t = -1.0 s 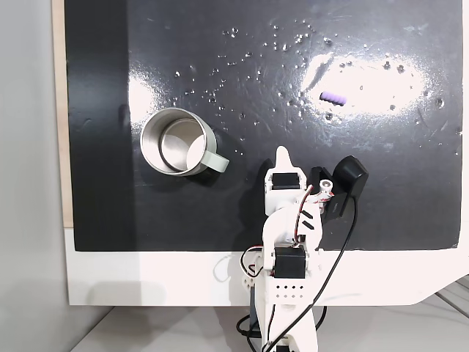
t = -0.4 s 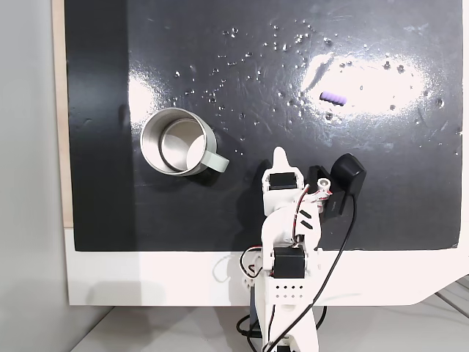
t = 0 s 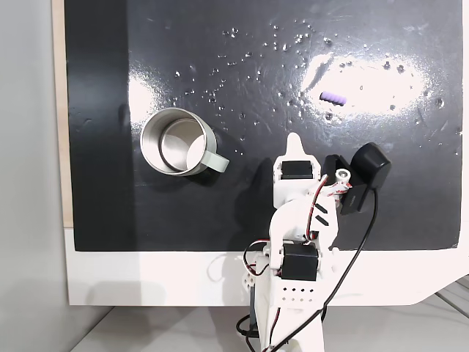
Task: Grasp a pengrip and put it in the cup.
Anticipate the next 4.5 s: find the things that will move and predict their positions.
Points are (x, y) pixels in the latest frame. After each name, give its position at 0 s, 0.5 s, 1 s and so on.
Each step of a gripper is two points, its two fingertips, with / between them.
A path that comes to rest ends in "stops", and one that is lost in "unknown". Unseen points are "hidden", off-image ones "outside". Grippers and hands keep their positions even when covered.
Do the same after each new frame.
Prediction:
gripper: (295, 139)/(295, 139) (324, 97)/(324, 97) (341, 94)/(341, 94) (338, 105)/(345, 85) (334, 107)/(341, 87) (334, 107)/(335, 106) (332, 98)/(333, 98) (295, 83)/(296, 82) (197, 98)/(196, 97) (164, 135)/(164, 134)

